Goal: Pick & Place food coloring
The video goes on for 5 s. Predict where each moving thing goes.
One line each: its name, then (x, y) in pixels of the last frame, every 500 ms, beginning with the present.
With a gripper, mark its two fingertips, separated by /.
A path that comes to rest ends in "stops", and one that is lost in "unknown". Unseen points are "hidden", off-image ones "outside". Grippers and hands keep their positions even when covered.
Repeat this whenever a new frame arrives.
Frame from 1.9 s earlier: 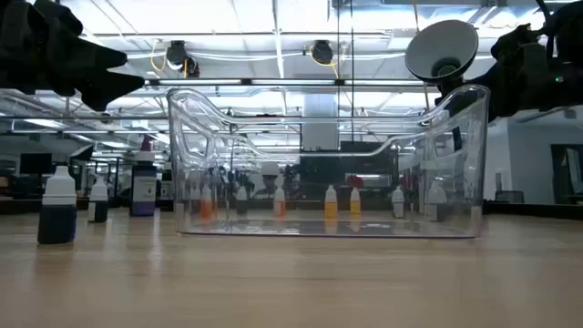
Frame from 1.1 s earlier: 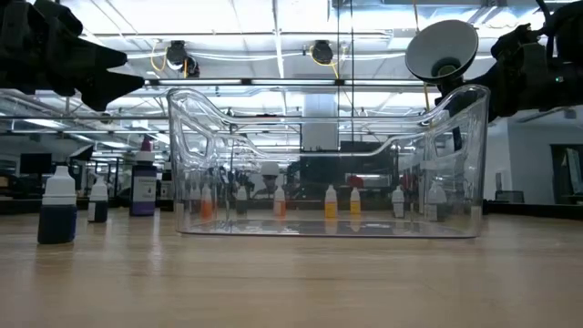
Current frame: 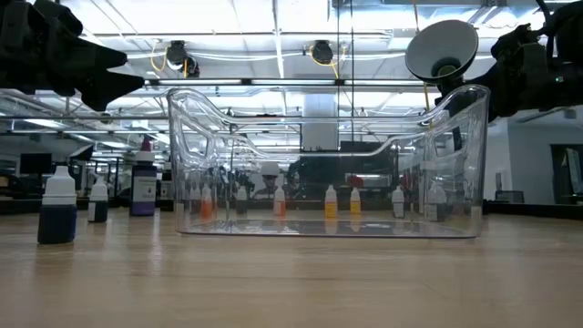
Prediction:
robot's right gripper: (440, 102)/(436, 107) (440, 102)/(436, 107) (440, 102)/(436, 107) (439, 85)/(435, 99) (441, 52)/(435, 67) (436, 112)/(438, 118) (438, 160)/(442, 158) (445, 174)/(448, 170) (441, 183)/(444, 179) (442, 191)/(446, 186) (433, 184)/(437, 179)

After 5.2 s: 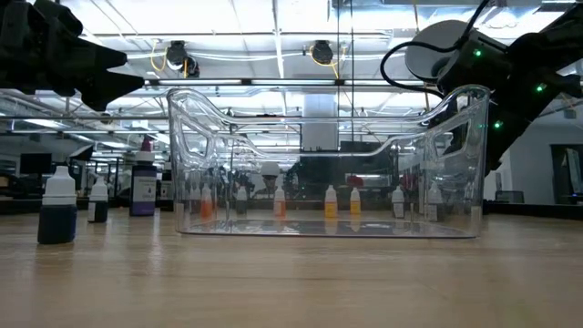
small black food coloring bottle: (438, 201) (438, 201) (438, 201) (438, 201) (438, 201) (425, 193) (399, 137) (339, 58) (292, 36) (276, 105) (260, 173)
robot's right gripper: (433, 184)/(437, 179) (432, 183)/(436, 179) (436, 187)/(440, 184) (430, 186)/(434, 183) (431, 185)/(433, 184) (421, 176)/(422, 176) (394, 116)/(395, 116) (352, 32)/(352, 34) (250, 2)/(251, 7) (242, 136)/(244, 137) (258, 179)/(259, 178)

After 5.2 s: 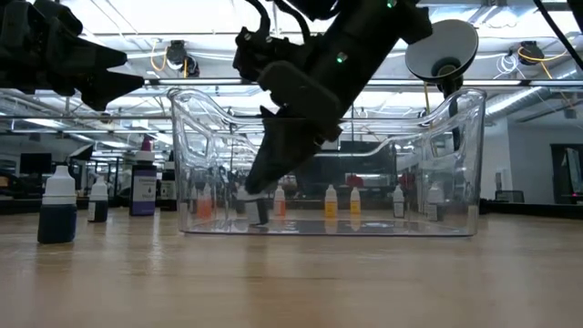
clear plastic bin: (327, 168) (327, 168) (327, 168) (319, 168) (309, 168) (295, 168) (277, 168) (263, 168) stops
small black food coloring bottle: (254, 200) (250, 201) (250, 200) (243, 200) (234, 200) (222, 200) (207, 200) (195, 200) stops
small purple food coloring bottle: (435, 203) (435, 203) (435, 203) (435, 203) (435, 203) (436, 203) (438, 203) (440, 203) (441, 203) (443, 188) (368, 62)
robot's right gripper: (258, 187)/(259, 186) (252, 172)/(260, 172) (372, 79)/(375, 84) (437, 143)/(441, 139) (440, 183)/(444, 182) (430, 182)/(436, 181) (431, 193)/(436, 192) (431, 193)/(436, 192) (436, 193)/(438, 192) (439, 181)/(440, 181) (371, 32)/(371, 36)

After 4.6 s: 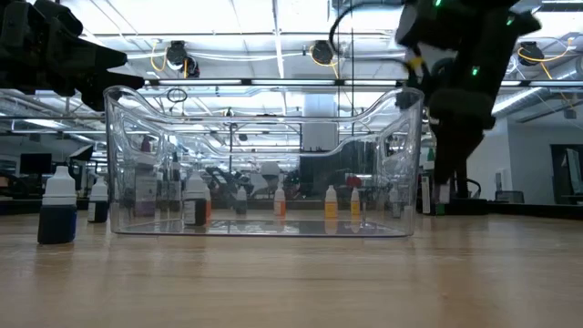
clear plastic bin: (263, 168) (263, 168) (263, 168) (263, 168) (266, 168) (268, 168) (268, 168) (265, 168) (268, 168) (275, 168) (286, 168)
small black food coloring bottle: (195, 200) (195, 200) (195, 200) (195, 200) (198, 200) (199, 200) (199, 200) (198, 200) (200, 200) (205, 200) (215, 200)
small purple food coloring bottle: (443, 184) (349, 31) (275, 56) (297, 167) (315, 197) (325, 200) (317, 197) (315, 201) (317, 201) (322, 201) (332, 201)
robot's right gripper: (435, 167)/(435, 167) outside/(347, 1) (260, 40)/(260, 44) (302, 175)/(301, 175) (323, 192)/(322, 191) (332, 193)/(330, 192) (324, 192)/(321, 191) (315, 156)/(314, 158) (354, 113)/(352, 116) (391, 142)/(390, 142) (403, 139)/(403, 139)

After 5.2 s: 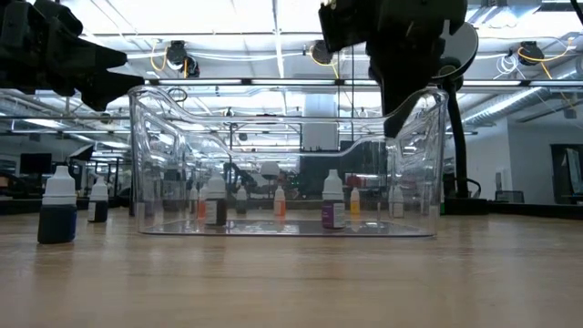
large green food coloring bottle: (432, 186) (432, 186) (432, 186) (432, 186) (432, 186) (432, 186) (425, 186) (404, 186) (382, 186) stops
robot's right gripper: (393, 124)/(393, 124) (387, 60)/(387, 60) (416, 104)/(425, 101) (425, 146)/(435, 141) (422, 164)/(431, 158) (415, 163)/(425, 158) (420, 171)/(431, 166) (418, 169)/(424, 166) (400, 139)/(400, 139) (361, 106)/(371, 111) (363, 133)/(373, 133)

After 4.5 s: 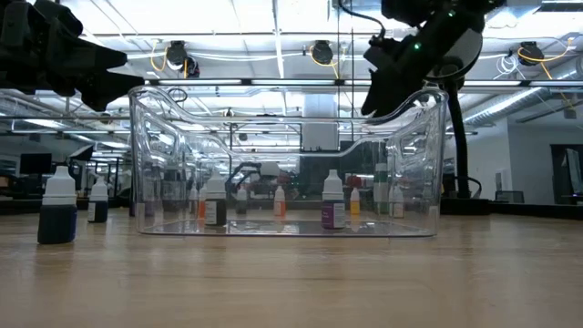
large green food coloring bottle: (382, 186) (382, 186) (382, 186) (382, 186) (382, 186) (382, 186) (382, 186) (382, 186) (381, 186) (376, 173) (359, 94)
robot's right gripper: (361, 106)/(371, 111) (363, 133)/(373, 133) (372, 147)/(383, 145) (366, 145)/(377, 144) (365, 135)/(376, 133) (377, 146)/(388, 142) (377, 161)/(387, 158) (376, 172)/(387, 170) (373, 176)/(383, 174) (379, 177)/(385, 176) (356, 83)/(361, 87)

